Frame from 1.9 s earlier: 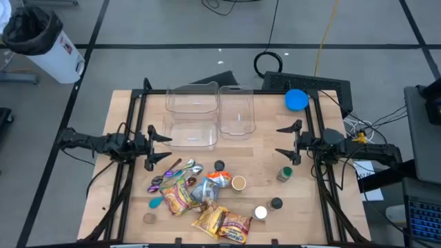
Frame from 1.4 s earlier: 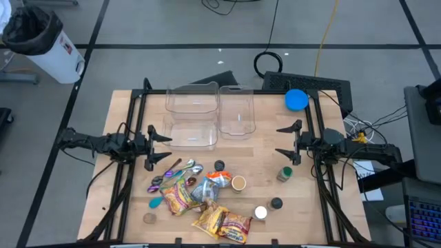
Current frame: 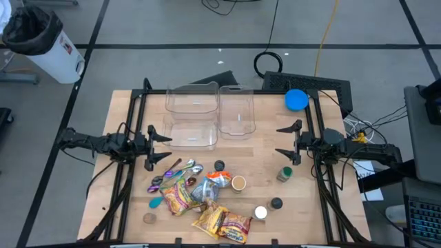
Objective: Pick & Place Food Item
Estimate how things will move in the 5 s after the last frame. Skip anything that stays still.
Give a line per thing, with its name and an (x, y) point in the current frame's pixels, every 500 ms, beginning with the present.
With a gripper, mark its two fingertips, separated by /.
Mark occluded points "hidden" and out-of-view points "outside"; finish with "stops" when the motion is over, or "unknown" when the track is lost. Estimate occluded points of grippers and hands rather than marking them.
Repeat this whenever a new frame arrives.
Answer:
robot's left gripper: (173, 140)/(172, 154) (173, 140)/(172, 154) (173, 140)/(172, 154) (172, 138)/(172, 152) (171, 136)/(170, 149) (170, 135)/(170, 149) (170, 135)/(170, 149) (169, 128)/(171, 140) (169, 128)/(171, 140) (169, 128)/(171, 140) (175, 147)/(176, 157)
robot's right gripper: (276, 149)/(277, 131) (276, 149)/(277, 131) (276, 149)/(277, 131) (276, 149)/(277, 131) (276, 149)/(277, 131) (276, 149)/(277, 131) (277, 145)/(281, 126) (308, 138)/(303, 119) stops

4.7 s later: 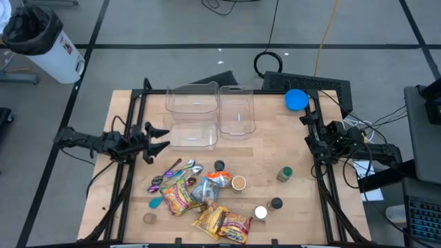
black spoon: (166, 173) (166, 173) (166, 173) (167, 173) (170, 171) (172, 169) (178, 161) (186, 142) (191, 112) hidden (194, 101)
robot's left gripper: (171, 133)/(171, 144) (168, 156)/(172, 165) (153, 173)/(162, 177) (152, 179)/(162, 182) (152, 179)/(157, 180) (156, 180)/(156, 180) (167, 170)/(167, 170) (178, 147)/(178, 147) (175, 104)/(175, 104) (183, 96)/(183, 96) (181, 96)/(183, 98)

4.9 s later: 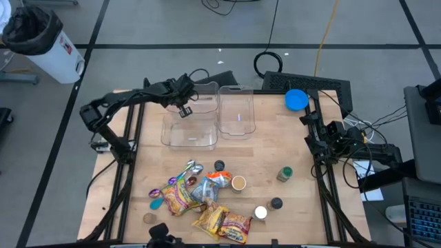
purple spoon with blue handle: (166, 185) (166, 185) (166, 185) (166, 185) (166, 185) (166, 185) (167, 185) (169, 180) (176, 167) (186, 150) (191, 118)
robot's left gripper: (182, 98)/(183, 99) (178, 94)/(185, 101) (177, 136)/(182, 145) (157, 175)/(164, 179) (150, 190)/(157, 192) (148, 193)/(153, 194) (151, 193)/(151, 193) (156, 188)/(156, 188) (167, 181)/(167, 181) (187, 162)/(187, 162) (189, 115)/(189, 115)

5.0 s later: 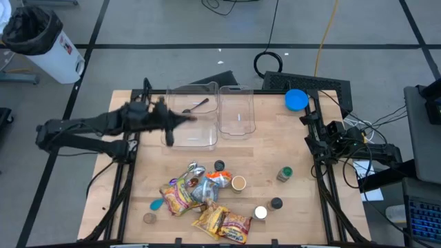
purple spoon with blue handle: (191, 118) (182, 96) hidden (195, 102) stops
robot's left gripper: (189, 115)/(189, 115) (180, 91)/(180, 91) (181, 91)/(181, 91) (183, 90)/(183, 91) (179, 96)/(182, 99) (178, 120)/(185, 128) (178, 155)/(183, 164) (181, 165)/(186, 175) (177, 167)/(183, 176) (176, 169)/(178, 171) (178, 171)/(178, 172)

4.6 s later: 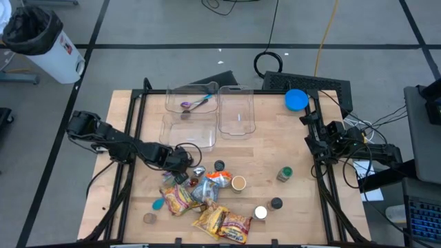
robot's left gripper: (177, 169)/(178, 171) (178, 171)/(179, 171) (178, 167)/(180, 170) (183, 164)/(185, 166) (183, 167)/(185, 170) (175, 171)/(177, 173) (168, 167)/(171, 170) (169, 169)/(169, 169) (173, 170)/(173, 171) stops

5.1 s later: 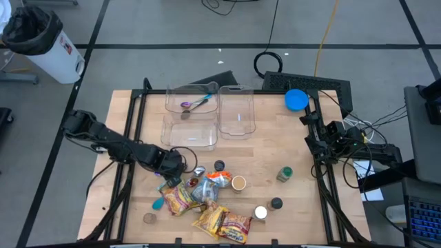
iridescent violet spoon: (172, 168) (173, 168) (175, 167) (183, 160) (194, 132) (196, 100) (193, 98) (194, 101) stops
robot's left gripper: (169, 170)/(171, 173) (166, 168)/(168, 171) (168, 171)/(168, 171) (179, 167)/(179, 167) (201, 129)/(201, 129) (195, 92)/(195, 92) (185, 99)/(185, 99) (184, 93)/(187, 96) (181, 109)/(186, 115) (187, 136)/(191, 143) (176, 165)/(181, 170)

